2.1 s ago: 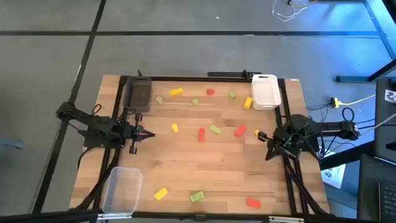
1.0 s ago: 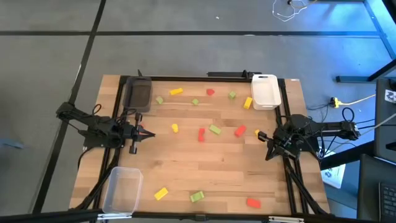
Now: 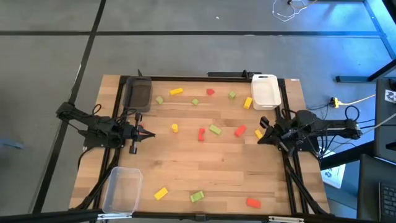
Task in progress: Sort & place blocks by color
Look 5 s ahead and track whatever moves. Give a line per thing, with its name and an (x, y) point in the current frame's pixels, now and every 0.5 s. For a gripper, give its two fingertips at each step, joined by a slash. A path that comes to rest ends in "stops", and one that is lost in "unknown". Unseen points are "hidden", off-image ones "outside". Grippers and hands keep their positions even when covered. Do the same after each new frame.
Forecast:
robot's right gripper: (257, 142)/(257, 142) (253, 126)/(253, 125) (254, 128)/(254, 123) (249, 132)/(247, 125) (243, 133)/(241, 126) (238, 134)/(235, 128) (235, 135)/(232, 128) (228, 135)/(226, 128) (233, 138)/(230, 131) (237, 141)/(233, 129) (232, 142)/(230, 130)

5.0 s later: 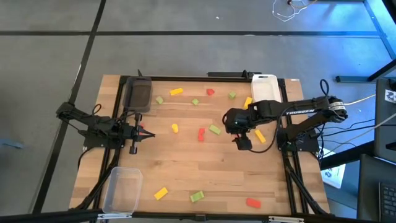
red rectangular block: (240, 131) hidden hidden hidden hidden hidden (234, 126) (248, 111) (262, 95) (265, 93) (261, 97)
robot's right gripper: (232, 142)/(230, 130) (243, 140)/(237, 129) (242, 136)/(237, 126) (243, 137)/(237, 128) (244, 138)/(239, 131) (237, 136)/(236, 132) (229, 129)/(230, 125) (240, 94)/(244, 91) (262, 84)/(267, 83) (260, 93)/(265, 92) (258, 95)/(266, 94)

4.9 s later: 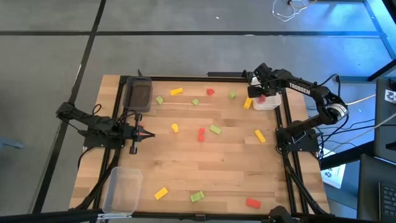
robot's left gripper: (155, 136)/(155, 136) (155, 135)/(155, 135) (152, 122)/(152, 122) (153, 120)/(153, 120) (156, 130)/(156, 130) (161, 133)/(161, 133) (160, 132)/(160, 132) (159, 132)/(160, 134) (157, 131)/(163, 134) (172, 131)/(176, 137) (178, 126)/(177, 136)
robot's right gripper: (259, 95)/(266, 94) (251, 93)/(258, 91) (238, 103)/(242, 97) (232, 120)/(233, 112) (233, 125)/(232, 116) stops

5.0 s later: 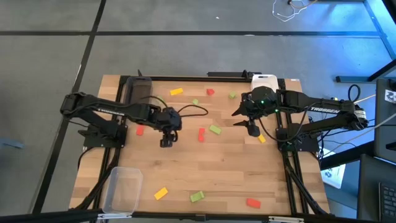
yellow cylinder block: hidden hidden (175, 128) (175, 128) hidden hidden hidden (142, 103) (143, 103) (143, 103) hidden
robot's left gripper: (178, 126)/(177, 136) (177, 122)/(177, 131) (176, 122)/(176, 130) (177, 124)/(176, 132) (177, 127)/(177, 131) (172, 114)/(174, 118) (142, 92)/(146, 94) (142, 99)/(146, 100) (141, 103)/(147, 104) (150, 87)/(156, 90) (169, 106)/(172, 112)

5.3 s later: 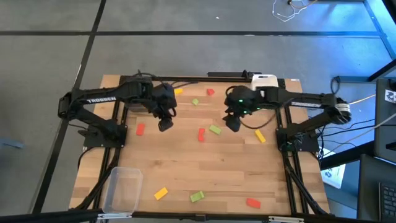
green rectangular block: (215, 129) (215, 129) hidden hidden hidden hidden (196, 126) (193, 125) (192, 125) (186, 126) (168, 131)
robot's left gripper: (171, 117)/(173, 124) (169, 123)/(171, 131) (166, 122)/(168, 129) (166, 121)/(169, 128) (166, 122)/(168, 129) (170, 114)/(170, 123) (183, 113)/(180, 123) (192, 120)/(188, 129) (195, 122)/(193, 126) (190, 124)/(189, 126) (166, 130)/(166, 132)
robot's right gripper: (223, 119)/(225, 113) (219, 129)/(222, 122) (216, 133)/(219, 127) (217, 135)/(220, 129) (217, 132)/(218, 128) (208, 128)/(209, 124) (199, 131)/(198, 127) (196, 130)/(195, 126) (196, 130)/(195, 126) (196, 130)/(195, 124) (200, 125)/(197, 116)

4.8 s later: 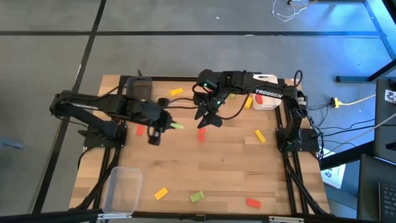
green rectangular block: (177, 126) (155, 140) (139, 160) hidden hidden hidden (120, 195) stops
robot's left gripper: (175, 125)/(175, 127) (153, 140)/(153, 142) (135, 160)/(135, 162) (124, 187)/(125, 188) (124, 189)/(126, 193) (133, 182)/(135, 186) (148, 149)/(151, 152) (151, 128)/(154, 131) (146, 106)/(149, 109) (133, 90)/(136, 93) (134, 90)/(136, 94)
robot's right gripper: (198, 128)/(195, 120) (204, 118)/(201, 107) (208, 117)/(205, 105) (209, 117)/(205, 105) (209, 117)/(205, 106) (214, 120)/(211, 110) (214, 111)/(218, 101) (209, 116)/(217, 110) (202, 125)/(212, 121) (196, 136)/(207, 135) (194, 138)/(204, 136)

